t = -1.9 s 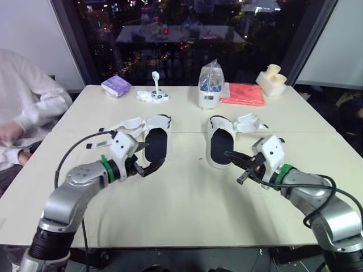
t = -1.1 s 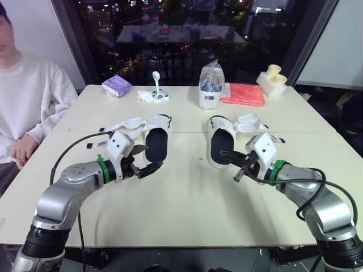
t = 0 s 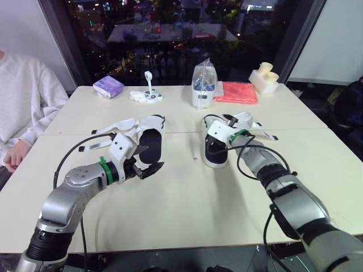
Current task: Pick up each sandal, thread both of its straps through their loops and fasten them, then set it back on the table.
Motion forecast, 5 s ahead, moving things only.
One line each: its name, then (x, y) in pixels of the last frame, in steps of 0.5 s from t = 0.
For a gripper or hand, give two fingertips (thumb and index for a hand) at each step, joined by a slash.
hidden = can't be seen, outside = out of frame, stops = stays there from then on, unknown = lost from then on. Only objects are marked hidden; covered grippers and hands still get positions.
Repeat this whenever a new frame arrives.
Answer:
white and black sandal: (221, 138) (215, 139) (208, 140) (199, 181) (198, 186) (202, 187) (203, 187) (204, 187) stops
left gripper: (149, 147)/(164, 162) (144, 148)/(161, 162) (139, 148)/(157, 162) (141, 148)/(157, 163) (147, 156)/(160, 174) (156, 171)/(161, 178) (170, 177)/(172, 180) (178, 181)/(179, 184) (181, 182)/(181, 185) stops
right gripper: (212, 130)/(213, 135) (208, 129)/(208, 135) (203, 127)/(202, 134) (192, 176)/(195, 179) (206, 185)/(203, 168) (213, 182)/(214, 153) (222, 158)/(217, 170) (217, 157)/(206, 167) (197, 143)/(191, 141) (195, 124)/(193, 122) (195, 146)/(194, 144)
hand on the left: (14, 166)/(12, 172) (12, 167)/(10, 174) (10, 169)/(7, 175) (12, 169)/(10, 176) (12, 169)/(10, 176) (21, 164)/(19, 170) (23, 162)/(22, 168) (23, 162)/(22, 168) (23, 162)/(22, 168) (22, 163)/(20, 169) (24, 160)/(22, 167)
hand on the right: (5, 159)/(7, 165) (3, 160)/(5, 167) (2, 160)/(3, 168) (3, 162)/(5, 168) (3, 162)/(5, 168) (12, 156)/(14, 163) (14, 154)/(16, 161) (14, 154)/(16, 161) (14, 153)/(16, 160) (12, 155)/(14, 162) (15, 152)/(16, 159)

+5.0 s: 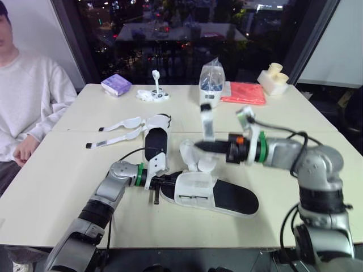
white and black sandal: (206, 188) (209, 201) (208, 200) (208, 200) (208, 200) (209, 200) (209, 200) (209, 201) (210, 202) (213, 201) (214, 201)
left gripper: (183, 181)/(183, 184) (183, 182)/(184, 186) (184, 184)/(184, 187) (185, 185)/(185, 188) (185, 185)/(185, 189) (185, 186)/(185, 189) (185, 186)/(185, 190) (185, 186)/(185, 190) (186, 189)/(186, 193) (188, 194)/(188, 197) (189, 194)/(189, 198)
right gripper: (195, 146)/(194, 144) (185, 206)/(183, 213) (210, 232)/(224, 260) (206, 203)/(214, 241) (205, 235)/(235, 263) (201, 222)/(222, 256) (202, 227)/(229, 262) (213, 220)/(223, 260) (214, 235)/(210, 261) (209, 230)/(201, 242) (205, 224)/(201, 226)
hand on the left: (24, 160)/(22, 167) (24, 161)/(22, 167) (25, 160)/(24, 167) (26, 159)/(25, 166) (27, 159)/(25, 166) (31, 155)/(26, 166) (33, 152)/(27, 166) (34, 151)/(27, 165) (22, 159)/(18, 167) stops
hand on the right: (15, 152)/(16, 159) (15, 153)/(17, 160) (16, 153)/(21, 159) (17, 152)/(22, 159) (17, 152)/(22, 159) (7, 92)/(13, 88) (6, 60)/(8, 49) (1, 80)/(0, 86) (12, 143)/(12, 151) (17, 154)/(19, 161) (17, 155)/(20, 161)

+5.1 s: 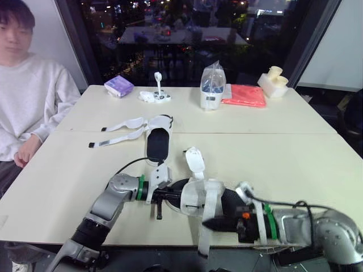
white and black sandal: (214, 201) (215, 199) (216, 199) (216, 200) (216, 200) (216, 200) (216, 200) (215, 194) (215, 191) (217, 193) (219, 195)
right gripper: (204, 223)/(202, 223) (212, 183)/(210, 184) (215, 179)/(213, 180) (217, 180)/(215, 181) (217, 180)/(215, 181) (221, 198)/(220, 210) (226, 217)/(226, 240) (213, 215)/(203, 231) (207, 218)/(203, 222) (214, 241)/(211, 244) (221, 251)/(218, 254)
hand on the right: (16, 155)/(19, 162) (16, 153)/(19, 160) (16, 153)/(19, 160) (16, 153)/(19, 160) (16, 154)/(19, 160) (17, 153)/(20, 160) (17, 153)/(20, 159) (17, 153)/(20, 160) (17, 153)/(20, 160) (20, 152)/(23, 159) (23, 151)/(26, 157)

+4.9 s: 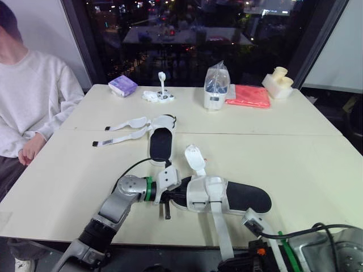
right gripper: (220, 264)/(218, 267) (223, 197)/(221, 199) (219, 186)/(217, 189) (216, 181)/(214, 183) (219, 162)/(211, 175) (214, 155)/(205, 166) (208, 149)/(199, 157) (188, 161)/(182, 165) (175, 151)/(173, 152) (180, 164)/(178, 172) (188, 185)/(187, 203)
hand on the right: (22, 151)/(26, 158) (24, 150)/(28, 156) (24, 150)/(28, 157) (25, 151)/(28, 158) (26, 151)/(29, 158) (25, 152)/(28, 158) (24, 152)/(28, 159) (19, 152)/(24, 157) (13, 148)/(16, 154) (11, 147)/(12, 152) (11, 146)/(11, 151)

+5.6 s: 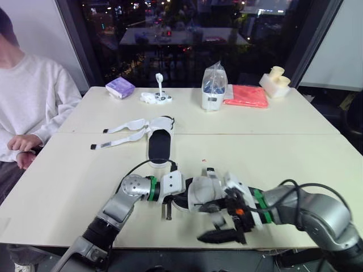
right gripper: (199, 210)/(197, 239) (233, 227)/(236, 261) (222, 214)/(217, 239) (218, 219)/(211, 228) (202, 193)/(199, 197) (200, 184)/(198, 186) (201, 187)/(199, 188) (201, 190)/(198, 197) (208, 196)/(205, 224) (213, 207)/(205, 233) (210, 209)/(200, 233)
hand on the left: (33, 155)/(24, 169) (27, 162)/(23, 169) (37, 154)/(28, 168) (33, 158)/(28, 167) (32, 159)/(28, 166) (36, 156)/(30, 166) (39, 154)/(30, 166) (38, 155)/(30, 166) (32, 159)/(29, 166) (37, 154)/(30, 166) (38, 154)/(29, 167)
hand on the right: (11, 144)/(9, 150) (18, 155)/(23, 162) (14, 144)/(12, 149) (18, 147)/(21, 156) (21, 151)/(24, 158) (18, 145)/(17, 150) (15, 141)/(12, 144) (17, 143)/(15, 148) (23, 152)/(25, 159) (18, 143)/(16, 149) (19, 138)/(19, 144)

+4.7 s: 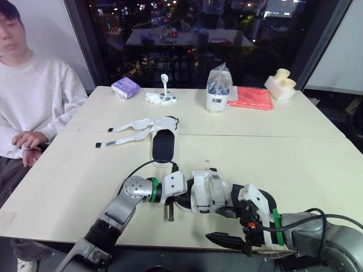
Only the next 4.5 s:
white and black sandal: (223, 198) (221, 194) (222, 194) (223, 197) (224, 198) (229, 199) (229, 199) (229, 199) (228, 199) (217, 194)
left gripper: (199, 198)/(199, 202) (197, 197)/(197, 201) (198, 198)/(198, 201) (199, 199)/(199, 202) (201, 198)/(201, 202) (205, 200)/(205, 203) (206, 200)/(206, 204) (206, 201)/(206, 204) (205, 200)/(205, 203) (189, 185)/(187, 194)
right gripper: (215, 211)/(205, 236) (206, 208)/(196, 232) (197, 213)/(193, 216) (201, 237)/(199, 240) (211, 253)/(209, 256) (205, 198)/(203, 200) (202, 175)/(200, 181) (204, 175)/(208, 180) (214, 150)/(215, 162) (237, 167)/(236, 153)
hand on the left: (39, 152)/(30, 166) (37, 155)/(28, 168) (37, 157)/(30, 168) (40, 155)/(31, 167) (41, 154)/(32, 166) (44, 154)/(38, 164) (47, 154)/(39, 165) (47, 154)/(40, 166) (46, 155)/(39, 166) (26, 164)/(22, 172)
hand on the right: (15, 140)/(12, 144) (22, 137)/(24, 143) (17, 148)/(15, 154) (30, 141)/(24, 146) (24, 142)/(19, 147) (33, 144)/(31, 151) (38, 141)/(36, 149) (40, 140)/(37, 147) (39, 141)/(36, 149) (16, 153)/(16, 161)

